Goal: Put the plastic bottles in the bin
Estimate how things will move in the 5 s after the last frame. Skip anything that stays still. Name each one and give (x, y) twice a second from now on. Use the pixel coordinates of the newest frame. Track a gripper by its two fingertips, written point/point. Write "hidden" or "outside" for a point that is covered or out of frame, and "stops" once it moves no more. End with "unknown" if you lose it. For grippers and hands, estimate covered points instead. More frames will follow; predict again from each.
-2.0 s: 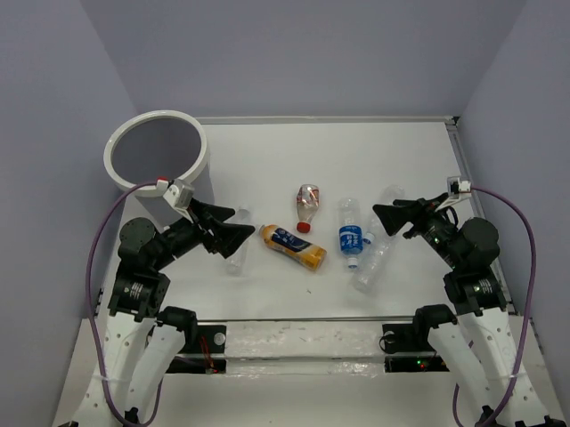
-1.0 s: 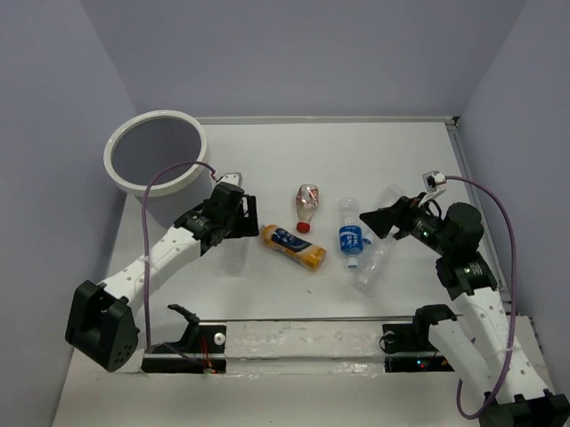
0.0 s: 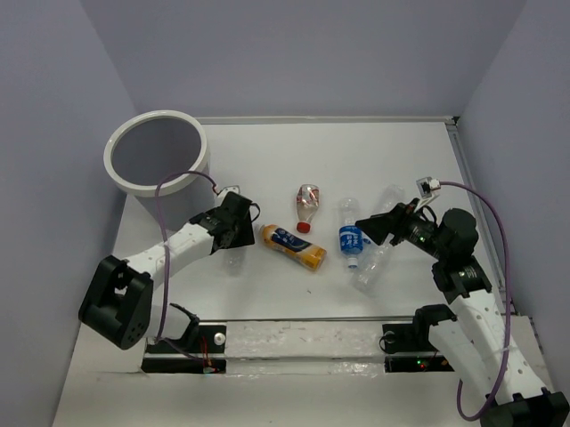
clear bottle with white cap: (235, 241) (249, 171) (163, 111) (150, 135) hidden (168, 180) stops
orange drink bottle: (293, 247) (293, 247) (293, 247) (293, 247) (293, 247) (293, 247) (294, 246) (249, 190) (201, 129) (171, 139) (179, 166)
robot's left gripper: (228, 242)/(248, 239) (239, 179)/(261, 177) (154, 125)/(177, 113) (138, 151)/(159, 137) (131, 152)/(164, 133) (164, 175)/(197, 171) (181, 199)/(212, 201) (176, 195)/(208, 200) (155, 188)/(190, 204) (164, 192)/(196, 207) (173, 188)/(202, 200)
robot's right gripper: (355, 221)/(368, 216) (351, 223)/(363, 219) (340, 230)/(351, 225) (328, 235)/(341, 229) (298, 244)/(316, 232) (276, 243)/(295, 225) (270, 250)/(286, 231) (248, 233)/(262, 218) (179, 122)/(198, 107) (147, 122)/(164, 110) (154, 127)/(179, 112)

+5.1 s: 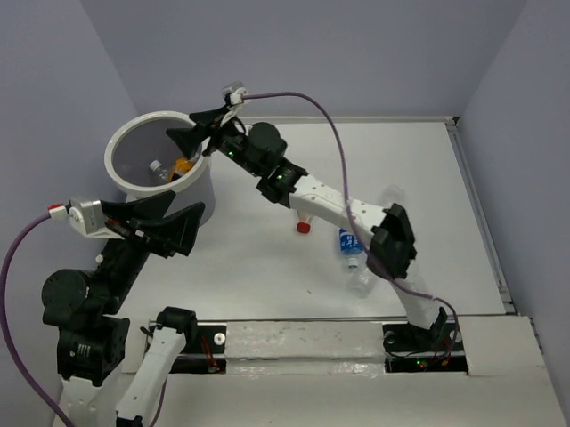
small bottle with red cap: (306, 207) (306, 207) (306, 207) (306, 207) (300, 207) (251, 176) (192, 150) (159, 172) (158, 176) stops
bottle with blue label: (350, 232) (350, 232) (350, 232) (350, 232) (350, 232) (350, 232) (349, 232) (346, 232) (326, 211) (251, 157) (188, 122)
robot's left gripper: (176, 185)/(205, 196) (240, 195)/(264, 194) (276, 204)/(305, 204) (290, 194)/(317, 195) (292, 194)/(309, 195) (277, 158)/(296, 157) (146, 126)/(166, 114) (109, 134)/(131, 117) (119, 123)/(152, 103) (171, 185)/(200, 185) (162, 196)/(193, 203)
robot's right gripper: (168, 126)/(191, 113) (327, 189)/(339, 188) (351, 207)/(373, 210) (349, 213)/(372, 215) (342, 209)/(366, 209) (337, 207)/(361, 207) (334, 209)/(355, 209) (333, 210)/(351, 210) (314, 190)/(331, 189) (233, 120)/(251, 113) (170, 85)/(186, 79)

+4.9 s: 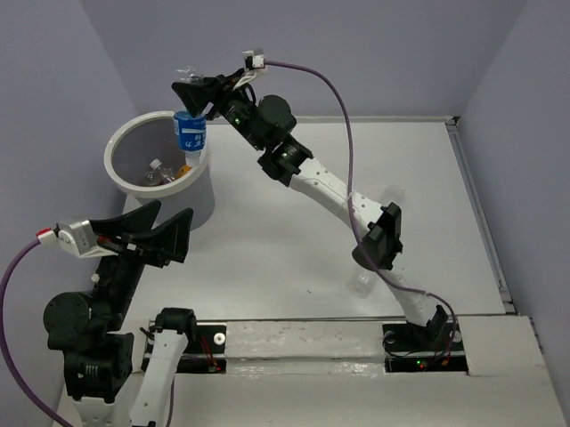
bottle with blue label: (190, 117) (176, 155) (148, 175) stops
clear bottle with blue-white cap: (384, 213) (384, 213) (384, 213) (384, 213) (384, 213) (383, 213) (375, 211) (367, 210) (306, 155) (164, 114) (158, 148)
clear bottle with blue-white cap: (373, 263) (373, 263) (373, 263) (373, 263) (373, 263) (373, 263) (377, 262) (380, 261) (377, 252) (362, 242) (336, 228)
robot's left gripper: (160, 195)/(192, 202) (163, 197)/(194, 204) (195, 184)/(221, 188) (272, 202)/(297, 207) (322, 198)/(352, 205) (365, 187)/(393, 195) (373, 198)/(399, 206) (363, 202)/(380, 206) (309, 138)/(330, 142) (135, 104)/(159, 92) (118, 129)/(139, 116)
robot's right gripper: (173, 83)/(190, 77) (155, 123)/(179, 114) (247, 131)/(263, 127) (368, 208)/(390, 217) (382, 218)/(402, 229) (378, 239)/(397, 251) (373, 251)/(391, 264) (374, 248)/(389, 260) (371, 243)/(385, 252) (356, 233)/(369, 238) (335, 233)/(348, 234)

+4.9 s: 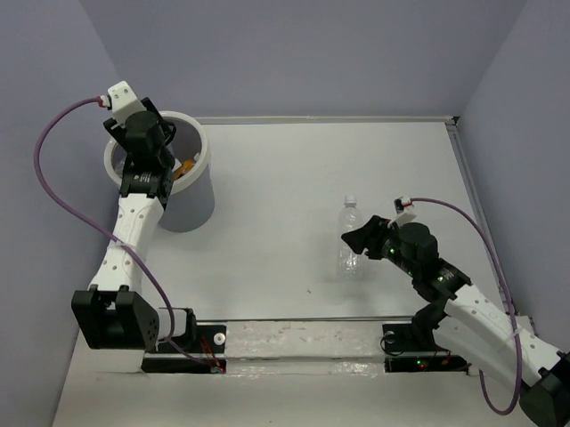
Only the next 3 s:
clear bottle with blue-white cap: (156, 147) (162, 153) (167, 158) (167, 158) (167, 158) (170, 159) (173, 159)
clear bottle with blue-white cap: (349, 238) (302, 200) (251, 160) (201, 149) (159, 138) (160, 150) (161, 161)
robot's left gripper: (126, 128)/(148, 116) (115, 143)/(147, 123) (119, 140)/(153, 125) (129, 176)/(164, 171) (133, 178)/(168, 175) (115, 179)/(152, 173) (120, 184)/(156, 178)
robot's right gripper: (342, 234)/(355, 236) (313, 215)/(327, 213) (245, 159)/(261, 151) (156, 113)/(173, 102) (150, 142)/(167, 132) (148, 156)/(173, 138) (205, 162)/(231, 137)

